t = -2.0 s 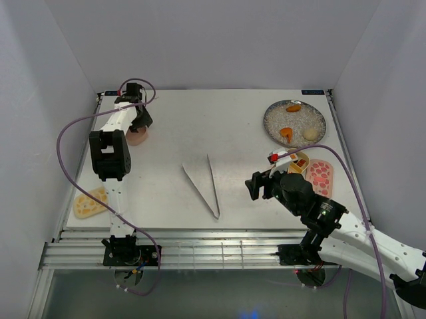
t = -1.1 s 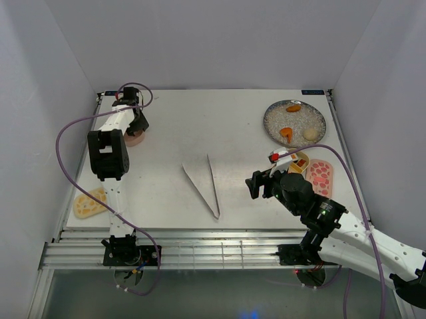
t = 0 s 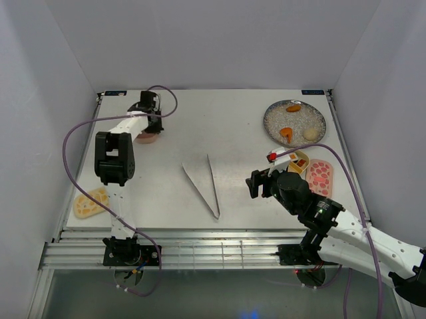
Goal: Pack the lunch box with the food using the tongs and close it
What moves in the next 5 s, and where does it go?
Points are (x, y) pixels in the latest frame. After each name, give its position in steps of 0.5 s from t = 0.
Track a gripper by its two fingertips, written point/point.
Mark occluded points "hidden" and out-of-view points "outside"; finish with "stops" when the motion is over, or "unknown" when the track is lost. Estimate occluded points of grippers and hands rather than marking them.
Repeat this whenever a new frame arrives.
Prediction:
pink lunch box: (149, 124) (181, 118) (190, 120) (193, 122) (191, 123) stops
robot's left gripper: (157, 132)/(157, 132) (184, 129)/(184, 129) (196, 134)/(196, 134) (194, 134)/(195, 135) (188, 129)/(197, 134) (177, 105)/(198, 106) (181, 146)/(202, 140) (181, 153)/(202, 146) (149, 140)/(165, 128) (157, 143)/(170, 132) (161, 135)/(172, 126)
robot's right gripper: (247, 179)/(265, 172) (247, 179)/(265, 173) (247, 179)/(265, 172) (248, 179)/(266, 172) (248, 179)/(266, 172) (250, 178)/(268, 171) (250, 178)/(268, 172) (238, 188)/(257, 179) (207, 199)/(223, 187) (197, 199)/(213, 187) (199, 197)/(216, 185)

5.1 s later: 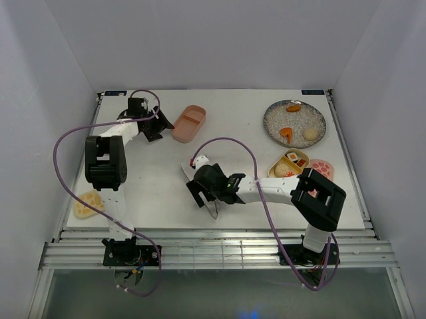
pink lunch box: (188, 124) (192, 122) (208, 124) (209, 128) stops
metal tongs: (204, 187) (204, 187) (204, 187) (204, 187) (204, 187) (230, 159) (263, 126) (297, 127) (314, 134) (313, 135) (312, 137)
robot's left gripper: (163, 136)/(174, 127) (174, 133)/(179, 130) (191, 135)/(192, 135) (189, 137)/(195, 135) (171, 135)/(187, 127) (167, 138)/(184, 130) (193, 160)/(211, 157) (196, 172)/(214, 173) stops
robot's right gripper: (198, 197)/(215, 185) (199, 198)/(216, 186) (201, 200)/(217, 188) (197, 198)/(214, 187) (201, 195)/(212, 188) (218, 178)/(228, 172) (261, 129)/(271, 128) (302, 130)/(313, 132) (311, 138)/(322, 140) (308, 140)/(319, 142) (305, 143)/(317, 145)

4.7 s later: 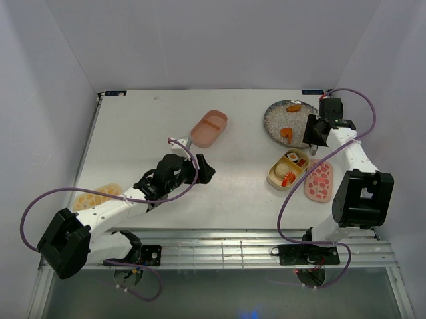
metal tongs: (313, 137) (311, 138) (310, 140) (310, 141) (312, 134) (295, 122) (236, 129) (207, 133) (214, 144) stops
round beige bun: hidden hidden hidden hidden hidden (290, 112) (227, 119) (196, 123) (203, 132) stops
robot's left gripper: (196, 169)/(214, 170) (195, 169)/(213, 170) (194, 168)/(213, 170) (194, 168)/(212, 170) (192, 167)/(210, 169) (179, 164)/(197, 163) (171, 163)/(189, 161) stops
robot's right gripper: (307, 141)/(319, 144) (305, 142)/(316, 144) (304, 144)/(315, 146) (304, 145)/(315, 147) (304, 141)/(313, 143) (285, 121)/(293, 121) (216, 128)/(223, 126) (204, 138)/(211, 135) (211, 149)/(218, 146) stops

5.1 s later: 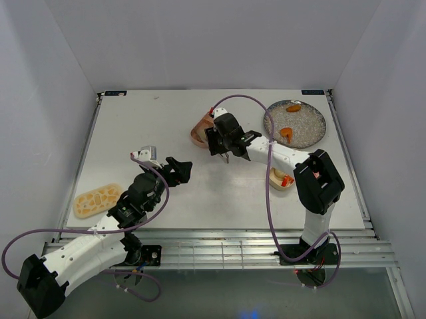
metal tongs: (214, 143) (217, 132) (277, 128) (296, 144) (297, 148) (297, 149) (297, 150) (297, 152) (297, 151) (293, 144) (267, 133)
orange chicken drumstick: (286, 134) (286, 134) hidden (286, 134) (286, 134) (286, 134) (286, 134) (286, 132) (286, 130) (281, 126) (250, 115)
robot's left gripper: (172, 164)/(191, 162) (172, 164)/(191, 162) (183, 169)/(202, 168) stops
robot's right gripper: (210, 148)/(220, 145) (214, 135)/(224, 132) (280, 130)/(291, 131) (290, 143)/(301, 145) (293, 149)/(303, 151) (292, 152)/(301, 154) (293, 153)/(301, 154) (292, 155)/(300, 157) (293, 157)/(297, 157) (295, 149)/(299, 149) (289, 140)/(293, 141)

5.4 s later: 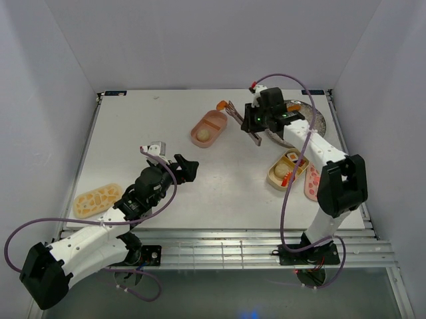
metal tongs: (244, 123) (232, 130) (232, 130) (233, 130) (234, 128) (238, 121) (237, 133) (235, 130) (235, 130) (234, 133) (233, 129)
orange chicken drumstick: (223, 106) (211, 115) (213, 116) (215, 117) (218, 120) stops
robot's right gripper: (243, 127)/(247, 127) (227, 134)/(230, 133) (229, 132)/(233, 131) (231, 134)/(235, 133) (230, 132)/(237, 131) (235, 125)/(240, 124) (235, 138)/(239, 137) (234, 135)/(237, 134) stops

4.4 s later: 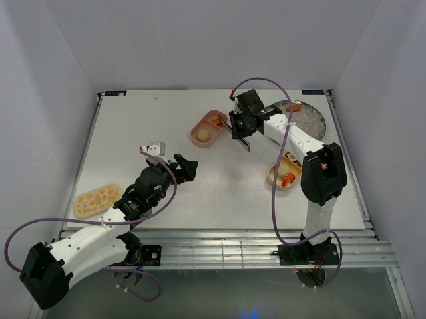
metal tongs: (234, 133) (233, 131) (232, 116) (235, 129) (235, 131) (235, 133) (235, 133) (235, 131) (233, 130) (232, 128) (270, 116)
robot's right gripper: (233, 137)/(236, 136) (232, 136)/(235, 135) (231, 122)/(234, 121) (233, 134)/(237, 133) (234, 137)/(238, 136) (233, 138)/(238, 137) (234, 137)/(238, 136) (233, 135)/(237, 135) (233, 134)/(236, 133) (230, 133)/(234, 132) (269, 121)/(273, 121)

